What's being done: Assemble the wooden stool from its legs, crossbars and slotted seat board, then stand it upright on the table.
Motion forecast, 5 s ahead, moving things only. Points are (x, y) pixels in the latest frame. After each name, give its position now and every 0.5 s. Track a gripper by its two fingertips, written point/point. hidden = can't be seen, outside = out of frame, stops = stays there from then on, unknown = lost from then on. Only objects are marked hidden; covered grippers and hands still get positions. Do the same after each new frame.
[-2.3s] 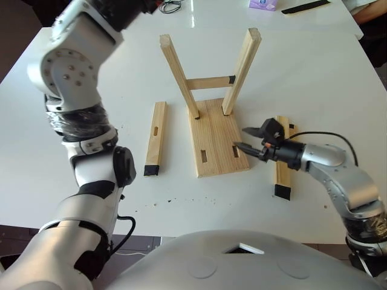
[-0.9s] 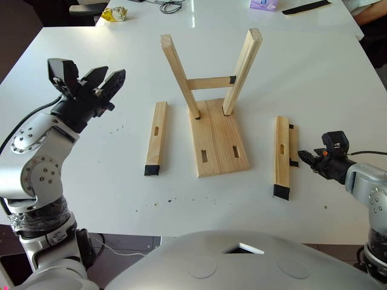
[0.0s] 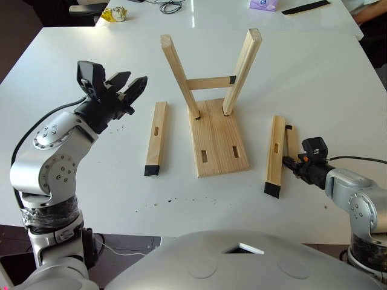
short wooden crossbar with black taped ends: (292, 146) (292, 146) (290, 146) (306, 76) (279, 51) (243, 64) (230, 79) (223, 88) (214, 87) (195, 81) (153, 102)
left gripper: (131, 72)/(147, 77) (130, 69)/(146, 74) (125, 63)/(141, 68) (150, 56)/(161, 71) (198, 54)/(205, 69) (233, 61)/(241, 79) (245, 70)/(249, 89) (247, 83)/(250, 100) (236, 89)/(238, 102) (214, 82)/(217, 95) (168, 100)/(171, 112)
right gripper: (299, 156)/(282, 159) (299, 155)/(285, 156) (299, 154)/(287, 155) (313, 90)/(303, 95) (291, 68)/(283, 80) (258, 83)/(253, 100) (247, 95)/(242, 113) (244, 100)/(237, 120) (243, 109)/(238, 129) (247, 129)/(244, 147) (255, 141)/(250, 157)

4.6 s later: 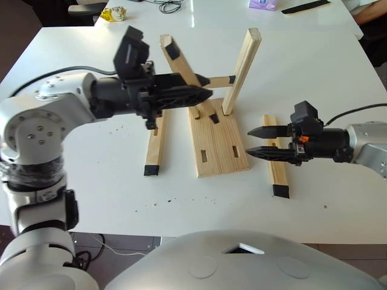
short wooden crossbar with black taped ends: (192, 80) (144, 107) (133, 99) (141, 119) (143, 121) (144, 123) (141, 126) (144, 141) (145, 142) (148, 146) (148, 156)
slotted wooden leg with black taped end: (156, 138) (156, 138) (156, 138) (156, 138) (156, 138) (155, 138) (154, 139) (156, 158) (156, 162) (158, 163) (161, 173)
left gripper: (210, 81)/(213, 93) (158, 105)/(160, 117) (146, 95)/(148, 108) (152, 114)/(154, 126) (153, 116)/(154, 128) (153, 119)/(155, 130) (152, 121)/(154, 133) (155, 137)/(156, 149) (156, 141)/(157, 154) (160, 142)/(162, 163) (161, 142)/(163, 169)
right gripper: (247, 133)/(245, 151) (257, 143)/(251, 158) (255, 142)/(248, 156) (255, 144)/(249, 159) (254, 145)/(248, 160) (253, 146)/(247, 161) (252, 147)/(246, 162) (252, 151)/(246, 166) (252, 154)/(246, 169) (254, 154)/(249, 170) (255, 151)/(250, 167)

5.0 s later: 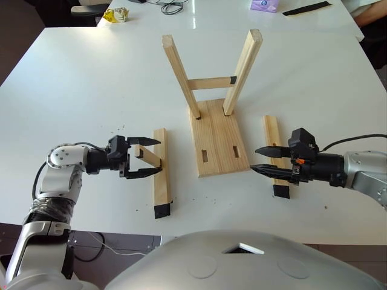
short wooden crossbar with black taped ends: (148, 156) (149, 156) (149, 157) (150, 157) (150, 157) (151, 157) (150, 152) (149, 152) (147, 141) (142, 135) (138, 132)
slotted wooden leg with black taped end: (161, 173) (161, 173) (161, 173) (162, 173) (162, 173) (162, 173) (161, 171) (161, 171) (155, 162) (151, 156) (148, 153)
left gripper: (161, 142)/(163, 169) (160, 124)/(164, 158) (170, 105)/(177, 135) (170, 106)/(178, 135) (171, 107)/(178, 135) (171, 108)/(179, 135) (164, 43)/(173, 77) (187, 182)/(189, 213) (170, 178)/(172, 205) (152, 166)/(159, 187) (136, 153)/(152, 167)

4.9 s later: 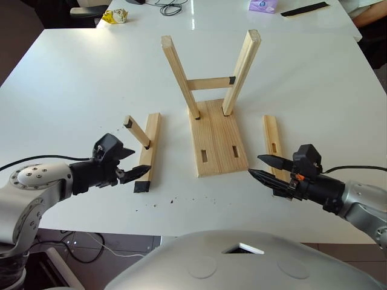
short wooden crossbar with black taped ends: (137, 132) (139, 132) (138, 132) hidden hidden hidden hidden (198, 27) (198, 35) (197, 45) (204, 47)
slotted wooden leg with black taped end: (148, 153) (148, 153) (148, 153) hidden hidden (212, 12) (242, 28) (284, 52) (286, 56) (292, 57) (297, 56)
left gripper: (135, 152)/(151, 167) (137, 159)/(156, 168) (138, 159)/(157, 168) outside outside (203, 0)/(230, 3) (208, 40)/(229, 52) (217, 96)/(227, 120) (219, 99)/(230, 124) (226, 104)/(236, 129) (229, 104)/(238, 128)
right gripper: (257, 156)/(248, 170) (257, 154)/(247, 168) (258, 150)/(248, 164) (266, 133)/(256, 147) (275, 115)/(265, 129) (293, 74)/(285, 92) (296, 55)/(290, 81) (287, 53)/(284, 88) (257, 51)/(272, 91) (252, 67)/(257, 97) (255, 69)/(259, 97)

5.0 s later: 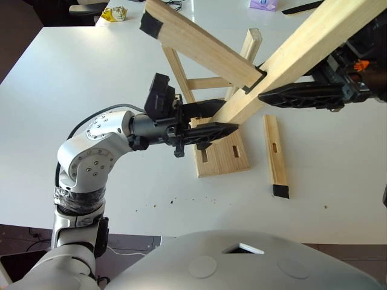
short wooden crossbar with black taped ends: (203, 45) (219, 64) (228, 96) (227, 121) (227, 130) (228, 135) (224, 142) (216, 145) (210, 137) (201, 142) (201, 138)
slotted wooden leg with black taped end: (296, 56) (301, 69) (288, 97) (275, 121) (274, 129) (275, 133) (271, 141) (262, 144) (254, 133) (244, 138) (243, 134)
wooden seat board with two legs and crossbar attached: (215, 110) (215, 110) (215, 110) (215, 110) (215, 110) (216, 113) (217, 118) (216, 117) (209, 114) (201, 113) (201, 113)
left gripper: (230, 103)/(239, 126) (215, 124)/(222, 153) (208, 139)/(213, 170) (208, 144)/(211, 175) (207, 146)/(209, 177) (206, 146)/(208, 177) (204, 145)/(206, 177) (201, 145)/(203, 177) stops
right gripper: (255, 68)/(258, 97) (262, 78)/(264, 103) (262, 100)/(262, 121) (257, 119)/(257, 138) (257, 126)/(257, 145) (257, 131)/(258, 150) (252, 139)/(253, 158) (246, 142)/(245, 160) (239, 134)/(239, 150) (230, 137)/(230, 154) (229, 134)/(229, 151)

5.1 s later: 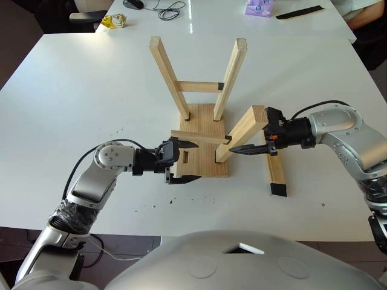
slotted wooden leg with black taped end: (242, 133) (242, 137) (242, 134) (241, 137) (241, 140) stops
slotted wooden leg with black taped end: (276, 156) (276, 156) (276, 156) (276, 156) (276, 156) (276, 156) (276, 156) (276, 156) (285, 153) (304, 121) (348, 6)
left gripper: (198, 146)/(201, 176) (198, 147)/(200, 178) (195, 142)/(199, 172) (192, 144)/(195, 175) (189, 147)/(191, 178) (188, 150)/(191, 182) (188, 155)/(194, 186) (189, 160)/(197, 191) (154, 119)/(170, 144) (119, 76)/(143, 96) outside
right gripper: (229, 134)/(229, 150) (229, 151)/(221, 172) (264, 129)/(256, 155) (247, 117)/(240, 142) (230, 106)/(224, 129) (237, 117)/(228, 135) (259, 144)/(244, 153) (282, 170)/(260, 172) (295, 169)/(275, 169) (315, 130)/(297, 130) (362, 0)/(336, 2)

